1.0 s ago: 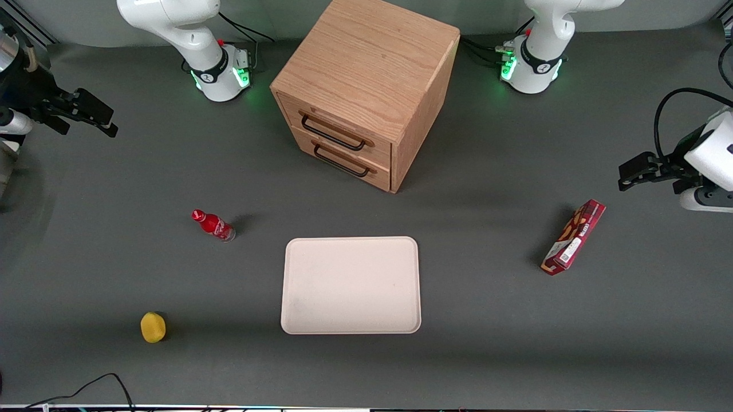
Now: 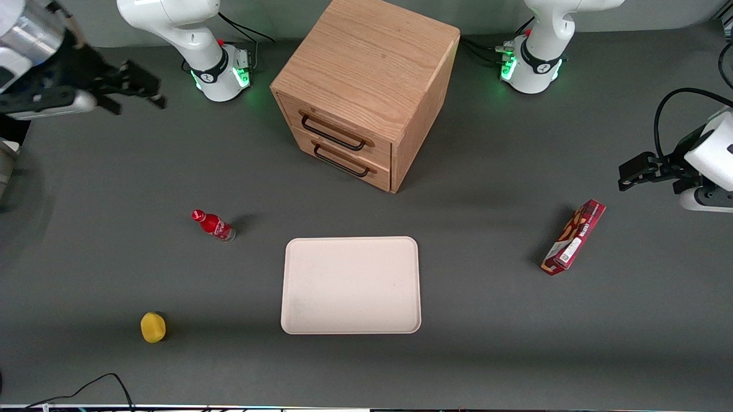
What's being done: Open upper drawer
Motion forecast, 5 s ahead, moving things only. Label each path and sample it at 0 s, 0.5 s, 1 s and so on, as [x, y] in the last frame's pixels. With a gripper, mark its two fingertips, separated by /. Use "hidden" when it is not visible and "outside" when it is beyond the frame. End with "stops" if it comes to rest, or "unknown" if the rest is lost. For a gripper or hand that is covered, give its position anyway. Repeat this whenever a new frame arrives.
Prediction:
wooden upper drawer with black handle: [359, 92] [359, 92] [359, 92] [359, 92] [359, 92] [357, 94] [348, 109] [332, 135] [320, 156] [310, 172] [310, 172]
gripper: [123, 111]/[164, 105] [221, 112]/[256, 85] [275, 142]/[300, 110] [299, 155]/[321, 127] [309, 163]/[331, 135] [313, 164]/[334, 137] [304, 184]/[325, 157] [291, 214]/[312, 188] [272, 239]/[293, 212] [256, 253]/[276, 226] [230, 233]/[254, 200]

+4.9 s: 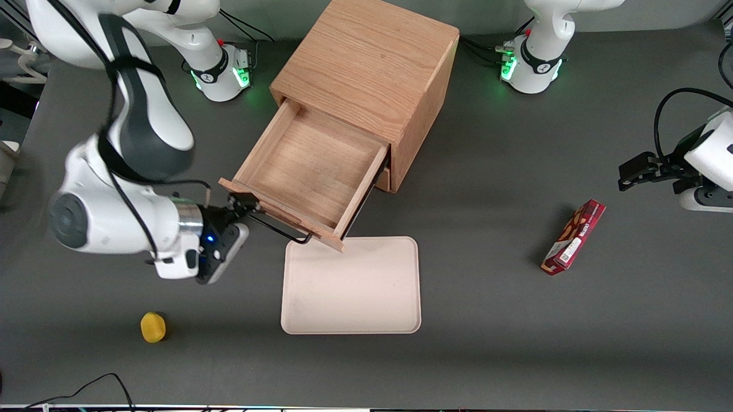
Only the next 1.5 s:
gripper: [239, 242]/[261, 211] [186, 178]/[223, 151] [72, 153]/[114, 151] [87, 145]/[126, 147]

